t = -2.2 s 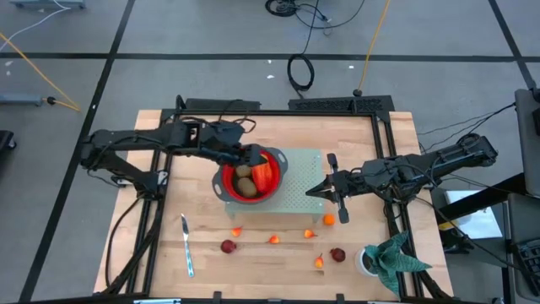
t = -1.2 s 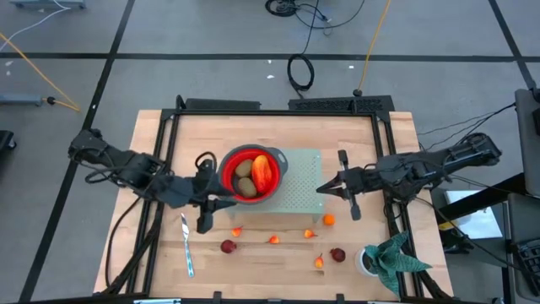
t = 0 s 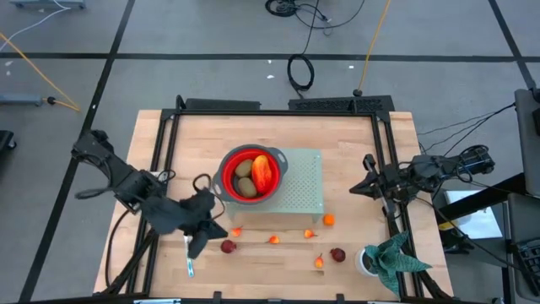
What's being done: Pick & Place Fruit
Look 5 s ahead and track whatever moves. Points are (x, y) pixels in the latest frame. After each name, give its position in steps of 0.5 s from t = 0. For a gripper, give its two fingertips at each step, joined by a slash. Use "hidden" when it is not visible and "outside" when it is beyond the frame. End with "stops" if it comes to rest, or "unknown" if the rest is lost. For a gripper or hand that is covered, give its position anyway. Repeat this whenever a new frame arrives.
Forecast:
robot's left gripper: (228, 235)/(228, 236) (224, 255)/(224, 255) (219, 262)/(219, 263) (222, 245)/(224, 254) (222, 236)/(226, 255) (226, 237)/(228, 257) (226, 237)/(228, 257) (228, 238)/(230, 258) (227, 245)/(228, 255) (223, 255)/(224, 265) (243, 228)/(243, 241)

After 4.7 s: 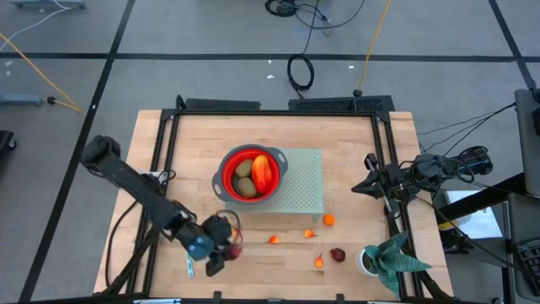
dark red pomegranate: (234, 251) (232, 235) (230, 218) (230, 202) (231, 187) (231, 171) (228, 155) (224, 141) (235, 145) (245, 159) (239, 169)
robot's left gripper: (233, 248)/(234, 258) (245, 225)/(243, 238) (241, 215)/(236, 231) (230, 203)/(223, 218) (241, 189)/(244, 202) (225, 164)/(234, 175) (224, 148)/(233, 158) (220, 133)/(231, 143) (231, 139)/(241, 151) (252, 152)/(257, 165) (243, 165)/(246, 176)

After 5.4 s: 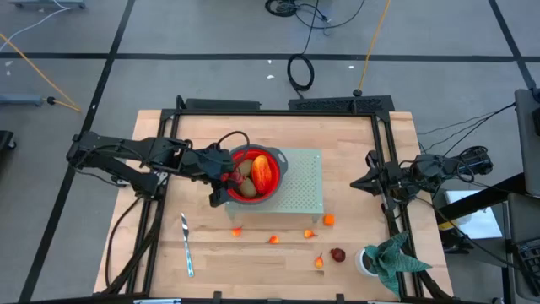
robot's left gripper: (236, 174)/(238, 185) (236, 177)/(237, 188) (236, 178)/(238, 192) (232, 169)/(234, 185) (228, 153)/(233, 167) (230, 159)/(231, 161) (228, 175)/(228, 175) (214, 175)/(214, 175) (199, 170)/(199, 170) (193, 168)/(193, 168) (192, 168)/(192, 168)
robot's right gripper: (350, 185)/(350, 185) (350, 185)/(350, 185) (350, 185)/(350, 185) (350, 185)/(350, 185) (350, 185)/(350, 185) (347, 187)/(347, 187) (333, 200)/(333, 200) (329, 207)/(329, 207) (336, 212)/(336, 212) (339, 224)/(339, 224) (337, 225)/(337, 225)

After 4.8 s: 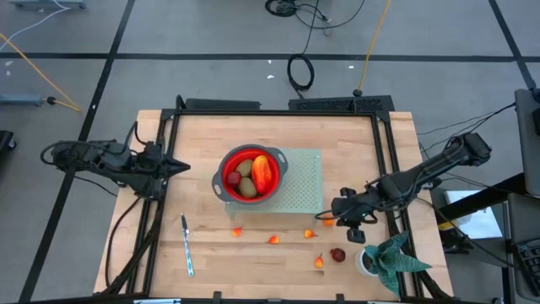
robot's left gripper: (192, 167)/(192, 167) (191, 169)/(191, 169) (195, 177)/(195, 177) (196, 181)/(196, 181) (195, 179)/(195, 179) stops
robot's right gripper: (338, 226)/(338, 226) (336, 223)/(336, 220) (336, 224)/(336, 215) (335, 225)/(335, 213) (331, 225)/(332, 213) (329, 222)/(330, 211) (329, 222)/(330, 211) (328, 224)/(329, 213) (326, 225)/(328, 214) (328, 223)/(329, 217) (339, 226)/(340, 220)

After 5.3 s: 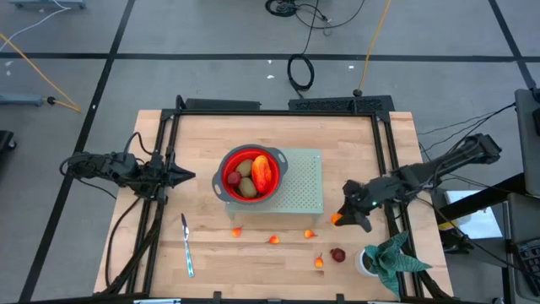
small orange: (337, 219) (350, 202) (364, 196) (351, 179) (328, 164) (314, 146) (290, 142) (279, 151) (273, 162) (268, 172) (269, 178)
robot's left gripper: (195, 175)/(195, 176) (195, 175)/(195, 176) (195, 175)/(195, 176) (195, 173)/(195, 175) (194, 168)/(194, 169) (193, 166)/(193, 167) (194, 167)/(194, 168) (194, 168)/(194, 169) (194, 163)/(194, 164) (207, 152)/(207, 161) (237, 158)/(239, 176)
robot's right gripper: (335, 224)/(334, 219) (344, 208)/(338, 201) (372, 201)/(365, 192) (339, 182)/(337, 173) (319, 167)/(323, 160) (310, 148)/(315, 141) (285, 141)/(291, 133) (272, 161)/(274, 154) (265, 174)/(267, 167) (264, 175)/(266, 168) (265, 182)/(265, 174)

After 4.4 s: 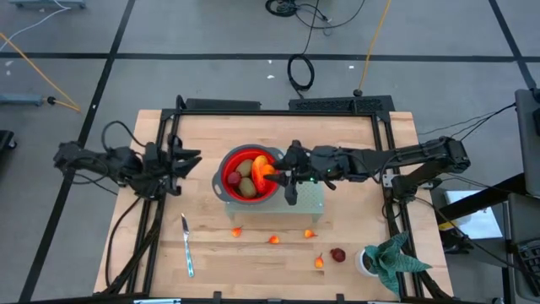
small orange: (268, 171) (269, 177) (269, 181) (269, 183) (270, 185) (270, 182) (270, 183) (270, 185) (270, 184) (269, 183) (265, 176)
robot's left gripper: (202, 153)/(202, 159) (232, 155)/(234, 173) (253, 162)/(252, 180) (266, 170)/(263, 186) (272, 173)/(269, 189) (273, 182)/(269, 196) (274, 182)/(270, 197) (275, 180)/(271, 196) (275, 183)/(272, 193) (274, 183)/(272, 191) (270, 177)/(268, 184)
robot's right gripper: (264, 175)/(266, 168) (264, 180)/(266, 173) (265, 186)/(265, 179) (266, 186)/(265, 180) (268, 190)/(267, 185) (267, 187)/(267, 182) (267, 187)/(267, 182) (268, 189)/(267, 184) (269, 191)/(268, 185) (269, 192)/(268, 186) (275, 198)/(273, 189)

